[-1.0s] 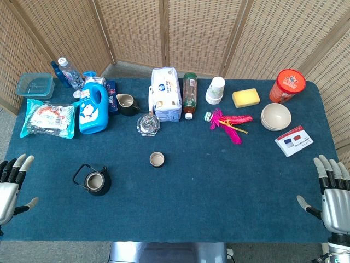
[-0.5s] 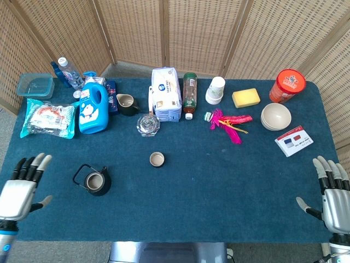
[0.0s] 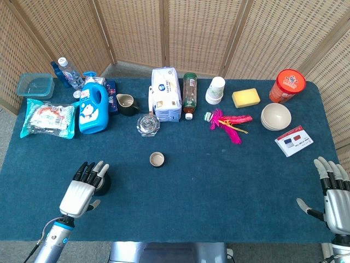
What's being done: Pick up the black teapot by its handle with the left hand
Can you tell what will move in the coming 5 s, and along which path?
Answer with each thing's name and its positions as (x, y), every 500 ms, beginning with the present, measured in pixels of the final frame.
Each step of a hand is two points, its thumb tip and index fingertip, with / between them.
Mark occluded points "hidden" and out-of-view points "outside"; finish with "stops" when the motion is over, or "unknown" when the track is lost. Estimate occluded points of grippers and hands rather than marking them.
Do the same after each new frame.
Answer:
black teapot: (96, 182) (96, 179) (94, 163) (92, 163) (92, 163) (92, 163) (92, 163) (92, 164) (93, 165) (95, 164) (101, 161)
left robot hand: (100, 201)/(108, 165) (93, 193)/(100, 156) (84, 173)/(85, 136) (69, 169)/(68, 130) (75, 167)/(77, 128) (86, 165)/(89, 129) (91, 169)/(93, 136) (89, 163)/(93, 143) (89, 159)/(94, 151) (91, 154)/(92, 154) (99, 151)/(95, 154)
right robot hand: (297, 199)/(315, 160) (294, 203)/(311, 163) (290, 205)/(305, 164) (290, 206)/(304, 165) (288, 206)/(301, 165) (289, 205)/(302, 164) (290, 204)/(304, 164) (289, 205)/(303, 164) stops

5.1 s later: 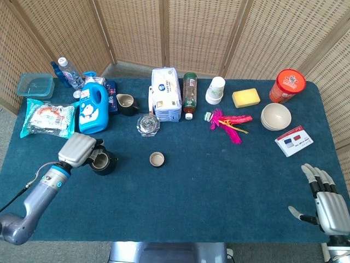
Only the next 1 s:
black teapot: (103, 161) (101, 153) (108, 147)
left robot hand: (101, 150)/(97, 153) (101, 145)/(96, 149) (113, 141)/(108, 145)

